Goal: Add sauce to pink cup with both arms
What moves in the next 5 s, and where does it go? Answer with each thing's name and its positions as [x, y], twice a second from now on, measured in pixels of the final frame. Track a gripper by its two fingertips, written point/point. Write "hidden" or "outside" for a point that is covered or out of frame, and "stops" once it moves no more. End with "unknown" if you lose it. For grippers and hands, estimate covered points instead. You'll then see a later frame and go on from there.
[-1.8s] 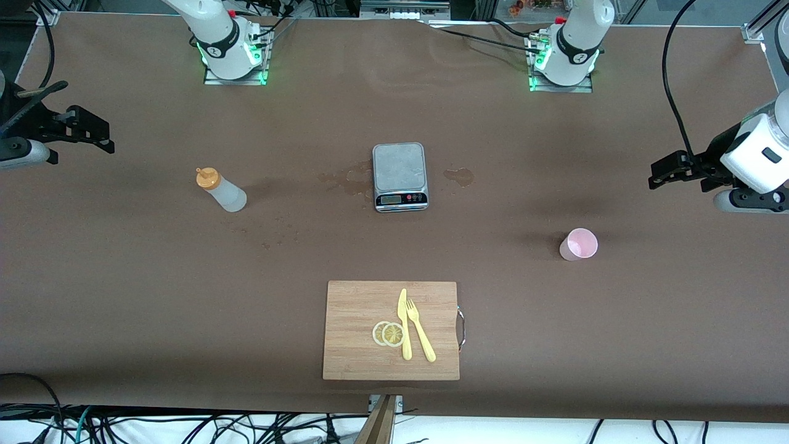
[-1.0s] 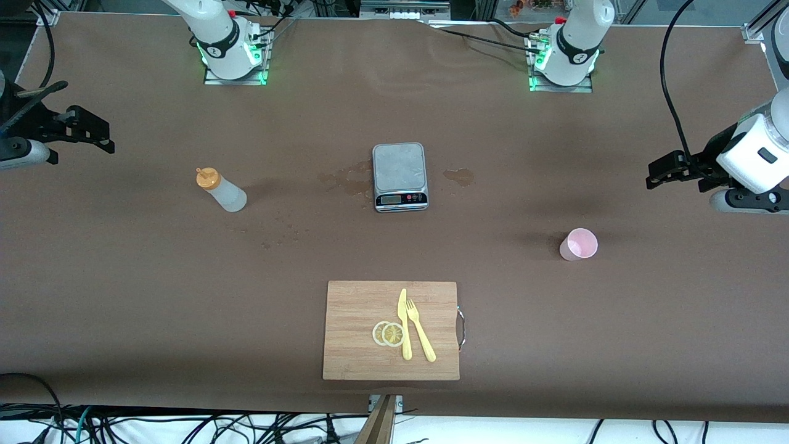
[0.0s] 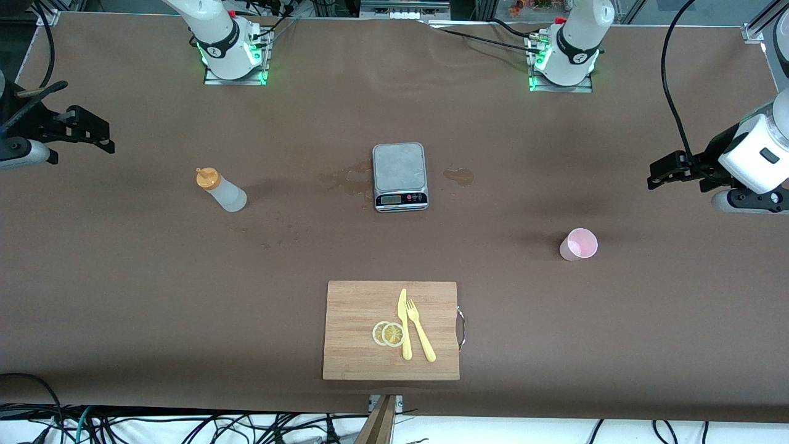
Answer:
pink cup: [578, 244] [578, 244] [578, 244] [578, 244] [578, 244] [578, 244] [578, 244] [578, 244] [577, 247] [539, 242] [467, 212]
robot's left gripper: [651, 184]/[699, 186] [651, 184]/[698, 187] [649, 187]/[696, 189] [636, 210]/[678, 211] [602, 230]/[639, 231] [588, 242]/[622, 242] [583, 247]/[616, 248] [583, 247]/[606, 247] [593, 248]/[595, 248] [549, 242]/[550, 242] [479, 212]/[480, 212]

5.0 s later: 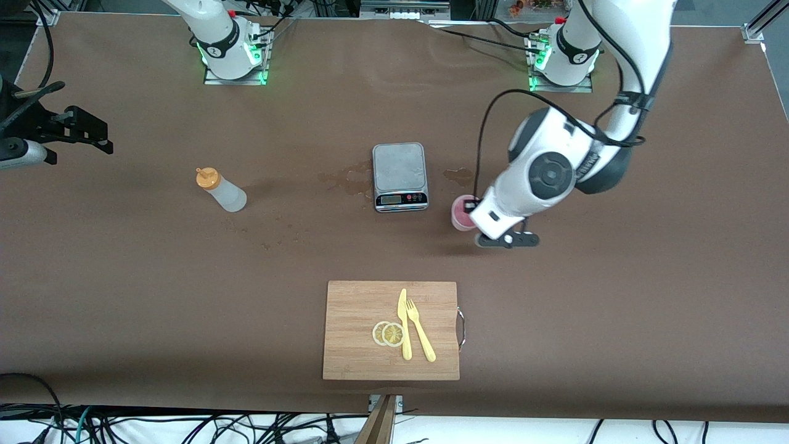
pink cup: [467, 212] [408, 171] [403, 169] [399, 167] stops
robot's left gripper: [479, 212]/[480, 212] [421, 170]/[422, 170] [405, 161]/[406, 161] [405, 162]/[407, 162] [395, 166]/[418, 161] [422, 189]/[458, 183] [509, 218]/[549, 212] [605, 211]/[649, 207] [652, 201]/[698, 201] stops
robot's right gripper: [57, 159]/[109, 150] [56, 160]/[108, 150] [67, 165]/[118, 154] [99, 186]/[146, 171] [103, 189]/[144, 164] [103, 187]/[132, 153] [123, 187]/[135, 147] [152, 189]/[153, 151] [184, 199]/[181, 165] [205, 204]/[203, 173] [221, 208]/[219, 178]

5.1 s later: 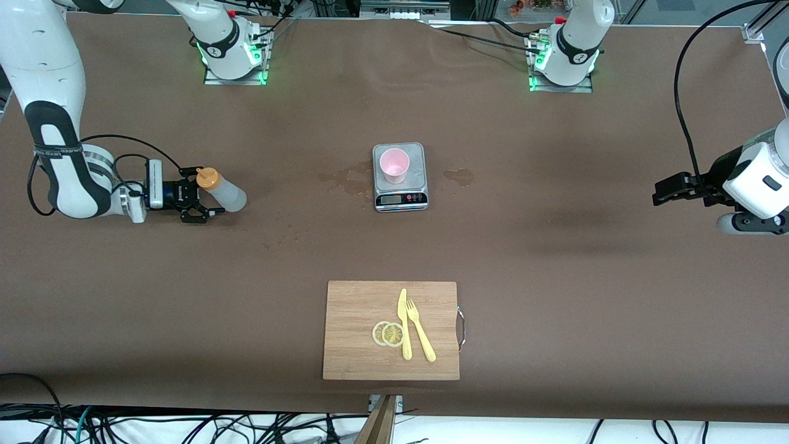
sauce bottle with orange cap: [222, 190] [222, 190] [228, 193] [251, 194] [273, 196] [293, 195] [307, 187] [322, 179] [334, 172] stops
robot's right gripper: [224, 208]/[222, 179] [232, 207]/[230, 180] [240, 202]/[238, 188] [253, 219]/[251, 204] [271, 221]/[269, 205] [298, 210]/[297, 194] [311, 198]/[312, 182] [319, 190]/[320, 174] [327, 184]/[327, 169] stops

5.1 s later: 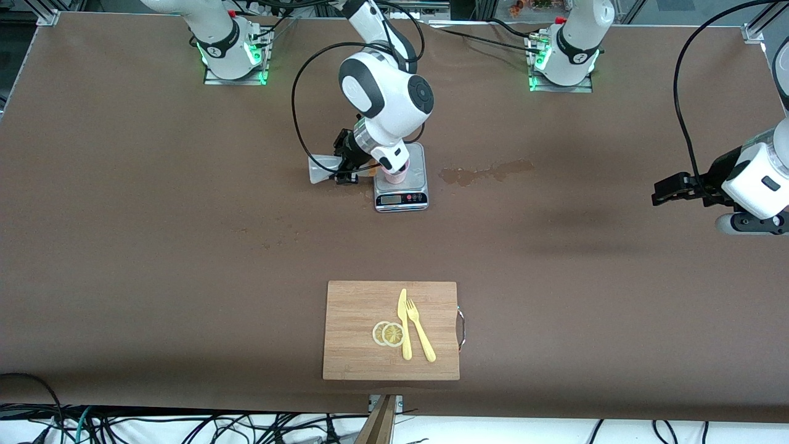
sauce bottle with orange cap: [341, 169] [341, 173] [341, 177] [319, 180] [277, 182] [235, 184] [240, 184] [246, 182] stops
robot's right gripper: [331, 179]/[330, 166] [331, 181]/[331, 167] [332, 181]/[335, 167] [315, 185]/[318, 170] [273, 191]/[273, 175] [244, 193]/[240, 179] [251, 190]/[248, 178] [259, 186]/[255, 174] [258, 189]/[251, 167] [239, 193]/[229, 164] [180, 185]/[170, 151]

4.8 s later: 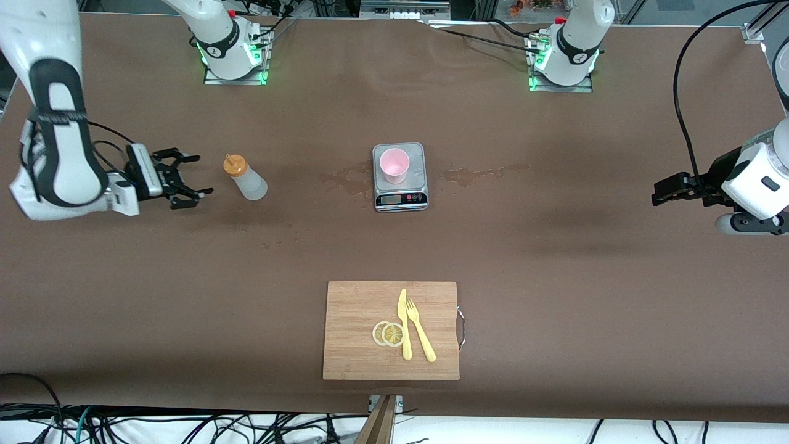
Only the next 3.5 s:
robot's right gripper: [209, 188]/[197, 158] [146, 179]/[144, 141] [93, 167]/[113, 127] [65, 155]/[109, 127] [66, 139]/[118, 127] [61, 136]/[112, 128] [57, 134]/[109, 125] [53, 132]/[106, 124]

